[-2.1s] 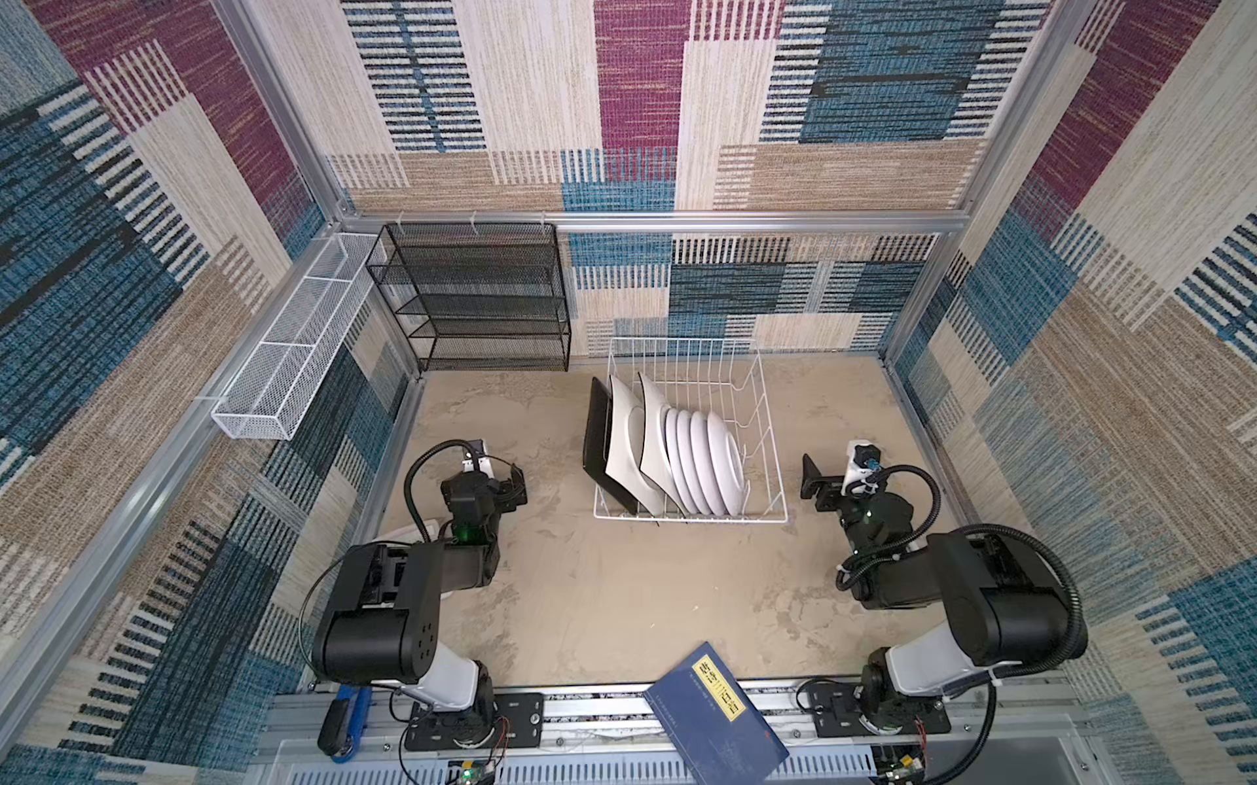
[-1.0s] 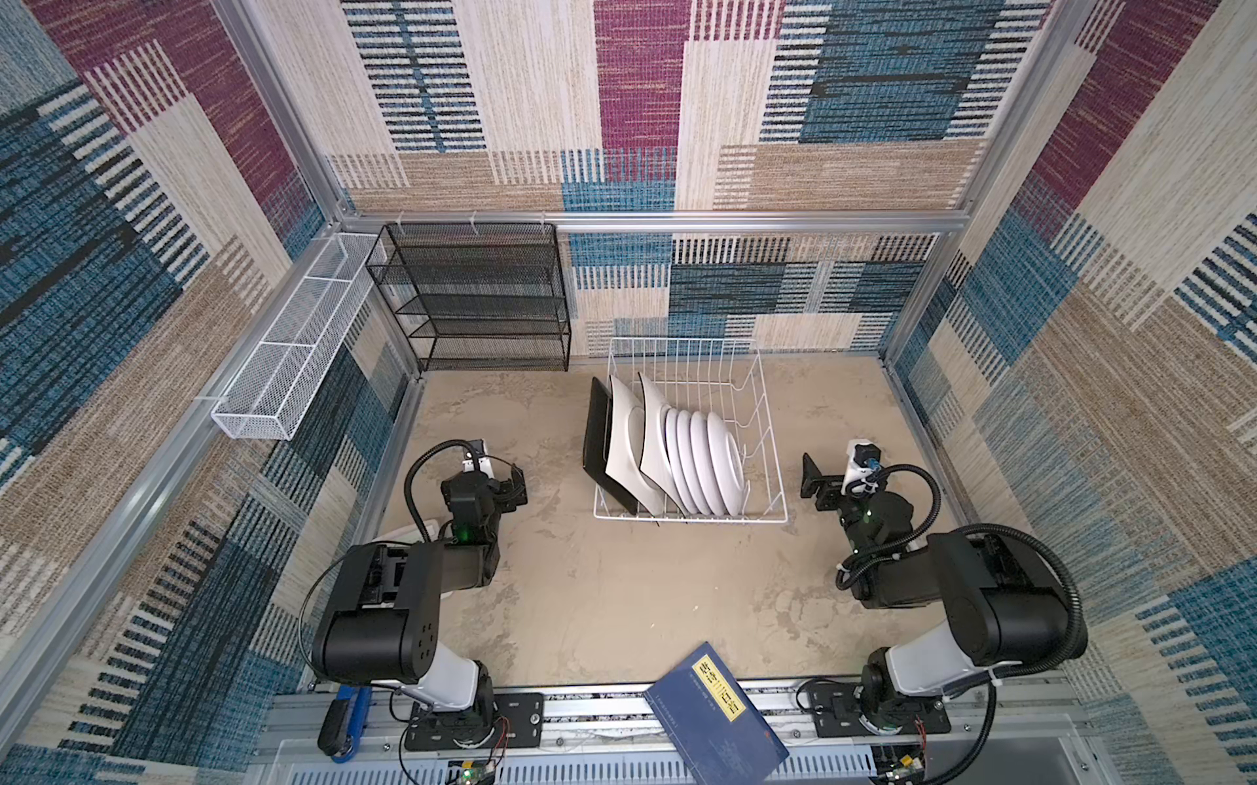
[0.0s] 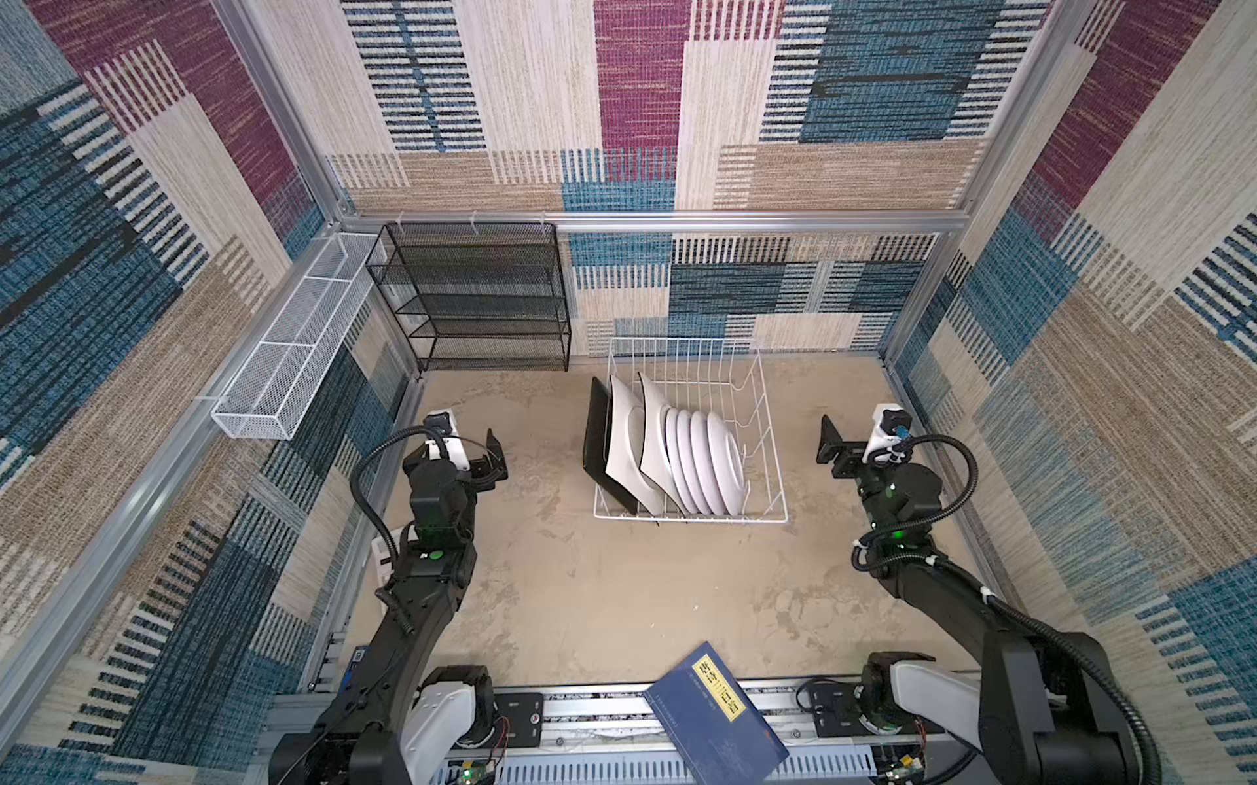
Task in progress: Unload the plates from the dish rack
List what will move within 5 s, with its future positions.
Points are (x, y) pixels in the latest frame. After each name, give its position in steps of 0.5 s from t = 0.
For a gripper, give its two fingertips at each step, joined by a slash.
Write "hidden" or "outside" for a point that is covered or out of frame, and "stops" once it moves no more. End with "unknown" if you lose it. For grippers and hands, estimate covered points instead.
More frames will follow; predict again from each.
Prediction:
robot's left gripper: (430, 442)/(488, 433) (464, 412)/(520, 413) (526, 425)/(573, 425) (560, 438)/(594, 437) (577, 435)/(601, 431) (600, 441)/(610, 439) (610, 443)/(616, 441) (625, 441)/(631, 439) (623, 439)/(629, 437) (617, 442)/(623, 440) (612, 430)/(619, 427)
robot's right gripper: (826, 417)/(880, 418) (818, 388)/(871, 384) (789, 386)/(832, 375) (780, 397)/(817, 385) (776, 404)/(812, 393) (773, 405)/(808, 395) (771, 407)/(807, 398) (771, 409)/(807, 399) (772, 407)/(808, 396) (774, 403)/(810, 393) (776, 397)/(813, 387)

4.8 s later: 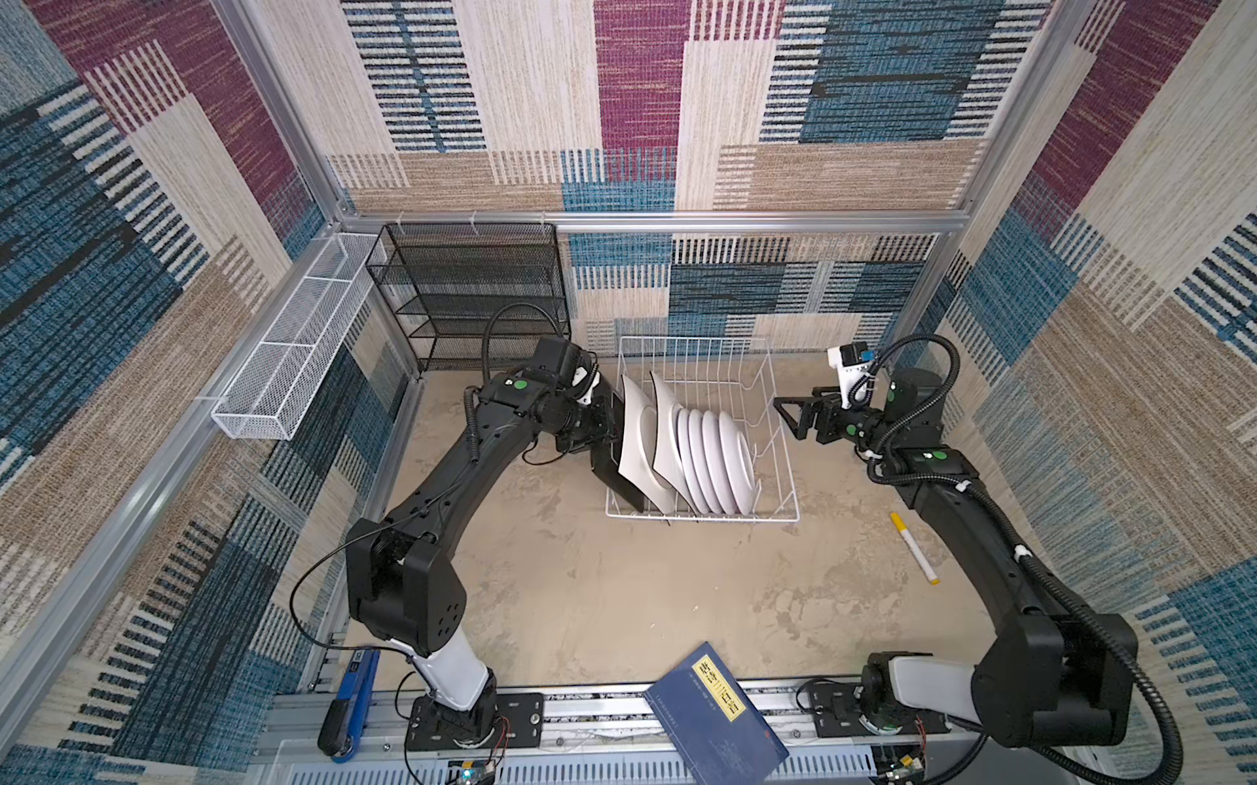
black square plate: (615, 442) (607, 429) (586, 410) (572, 383) (577, 383) (606, 376) (611, 367) (616, 363) (622, 370) stops
robot's left gripper: (615, 437)/(621, 434) (609, 424)/(615, 422) (585, 414)/(592, 412) (572, 386)/(580, 386) (572, 397)/(579, 403) (595, 387)/(600, 394) (604, 381)/(607, 388) (604, 384)/(607, 391) (613, 394)/(615, 401) stops
robot's right gripper: (775, 401)/(812, 391) (775, 394)/(812, 385) (766, 388)/(796, 377) (732, 385)/(757, 379) (725, 354)/(744, 362) (685, 348)/(702, 361) (673, 356)/(692, 372) (679, 349)/(701, 366) (660, 351)/(678, 365) (653, 366)/(665, 378) (656, 376)/(659, 380)

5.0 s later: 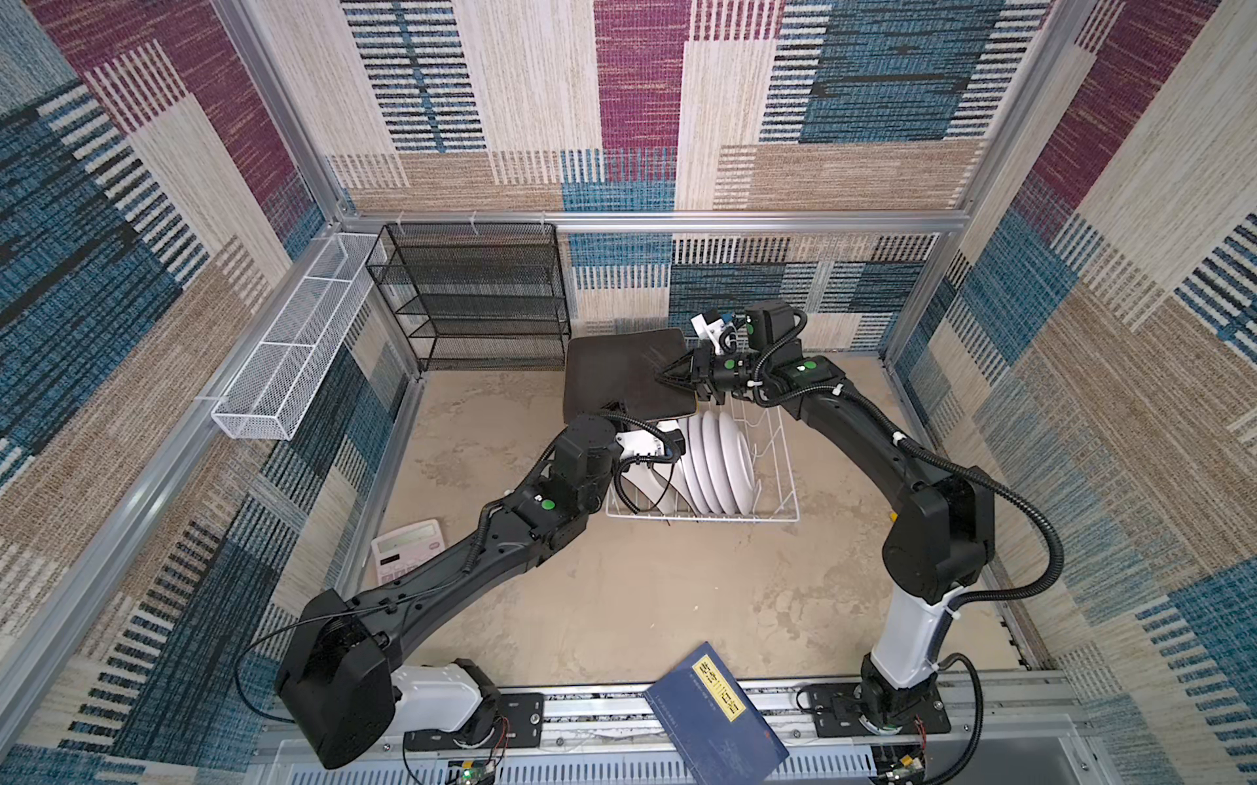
black square plate: (628, 377) (628, 373) (651, 345) (669, 341) (673, 347) (670, 354) (659, 355) stops
robot's left gripper: (618, 398)/(619, 405) (615, 389)/(620, 411) (597, 381)/(618, 424) (559, 351)/(613, 390) (544, 341)/(592, 346) (585, 371)/(612, 355) (616, 377)/(631, 360) (625, 384)/(634, 374) (631, 378)/(633, 376) stops
robot's right gripper: (656, 376)/(659, 380) (656, 372)/(659, 376) (681, 342)/(683, 346) (702, 340)/(703, 344) (704, 345)/(706, 349) (701, 351)/(703, 354) (688, 352)/(689, 355) (682, 358)/(683, 361) (683, 357)/(684, 360) (682, 356)/(684, 361) (687, 344)/(695, 361)

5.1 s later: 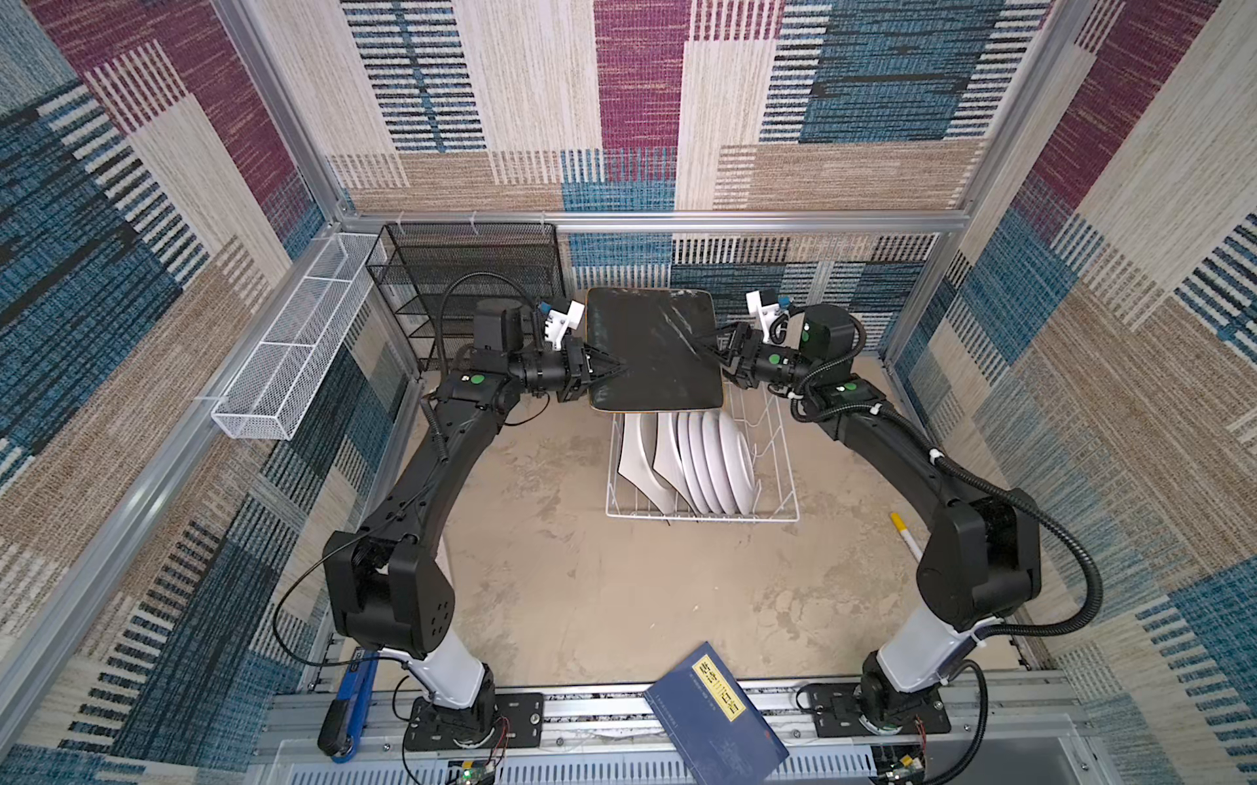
black square plate: (654, 349) (619, 347) (556, 361) (526, 400) (534, 428) (544, 442) (542, 446) (539, 451) (534, 455) (530, 461) (542, 465)
robot's left gripper: (624, 367)/(627, 364) (590, 363)/(594, 360) (529, 378)/(535, 376) (503, 413)/(509, 411) (513, 434)/(519, 433) (521, 447)/(526, 446) (517, 454)/(521, 452) (514, 461)/(519, 458) (510, 466)/(516, 462) (498, 474)/(510, 467) (488, 480)/(504, 471)
robot's right gripper: (693, 337)/(705, 356) (708, 339)/(735, 338) (690, 370)/(725, 347) (677, 393)/(711, 357) (676, 404)/(710, 369) stops

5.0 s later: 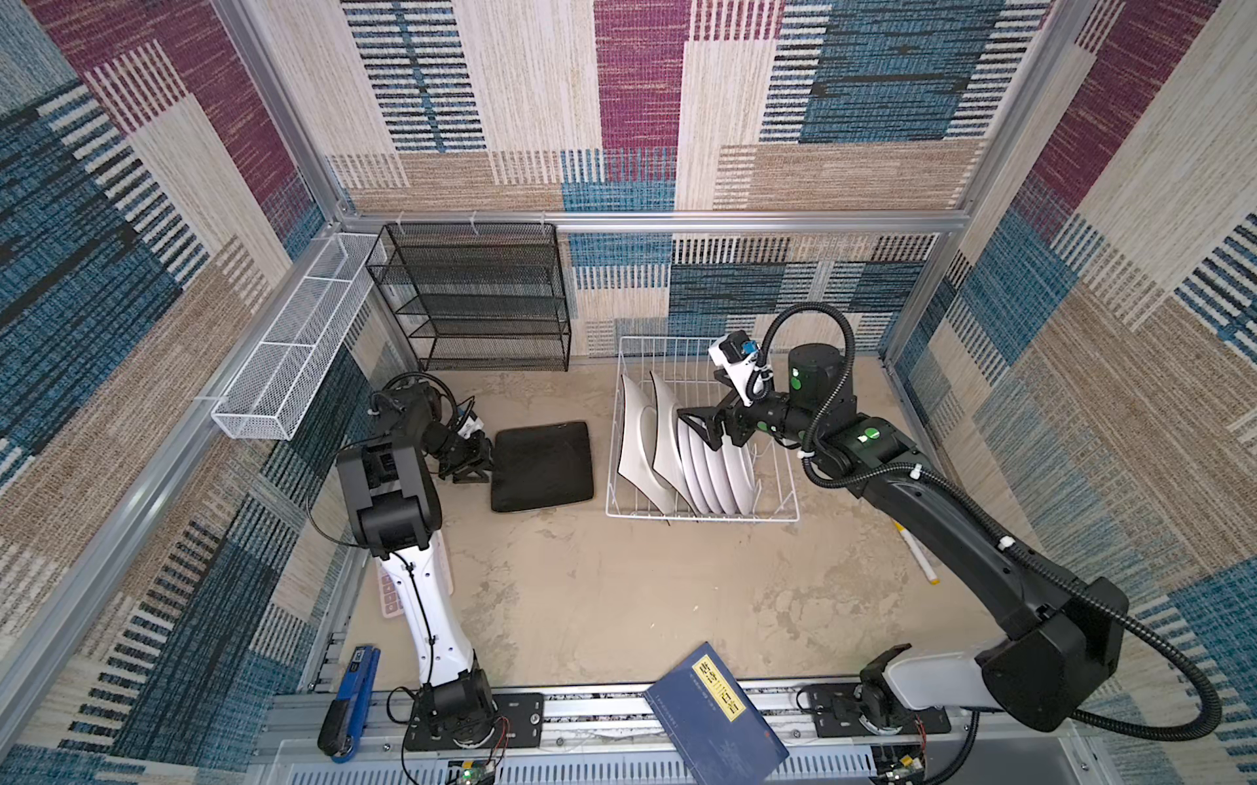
robot's left gripper: (488, 480)/(504, 471) (478, 467)/(501, 457) (522, 451)/(542, 441) (583, 464)/(592, 460) (609, 471)/(610, 471) (606, 486)/(607, 486) (603, 493)/(604, 493) (601, 491)/(602, 491) (599, 494)/(600, 494) (592, 444)/(611, 436) (608, 428)/(639, 418)

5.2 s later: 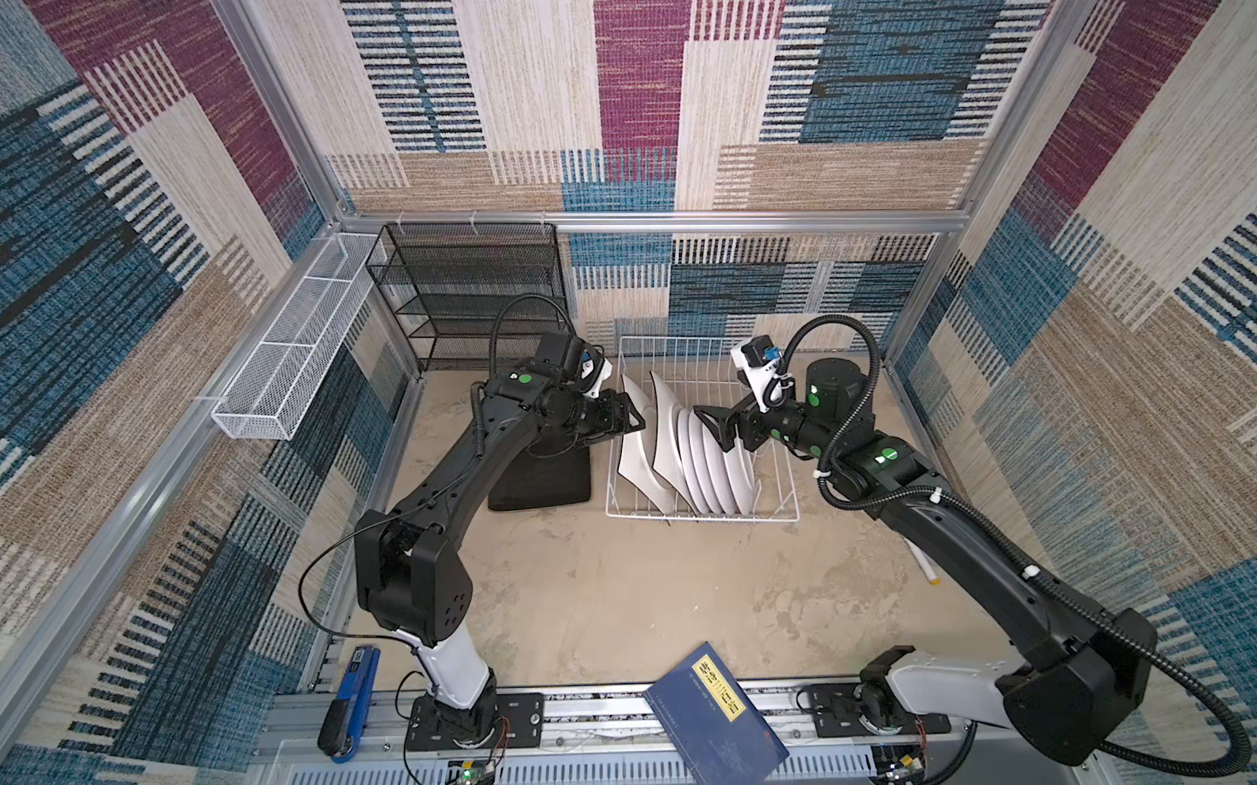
white square plate: (640, 445) (640, 445) (640, 445) (640, 445) (638, 445) (636, 442) (631, 432) (617, 408) (579, 373) (582, 380) (597, 377)
robot's left gripper: (615, 435)/(645, 426) (625, 442)/(647, 435) (632, 441)/(649, 436) (643, 441)/(649, 439) (644, 442)/(649, 440) (638, 436)/(644, 434) (631, 422)/(637, 420) (615, 403)/(622, 401) (583, 385)/(590, 387) (578, 397)/(583, 403) (592, 391)/(596, 398)
robot's right gripper: (695, 409)/(736, 376) (694, 409)/(736, 377) (692, 410)/(733, 378) (693, 413)/(734, 381) (697, 416)/(738, 384) (696, 413)/(738, 381) (696, 411)/(738, 379) (694, 401)/(736, 373) (689, 360)/(731, 353) (694, 331)/(715, 345) (682, 334)/(699, 354)

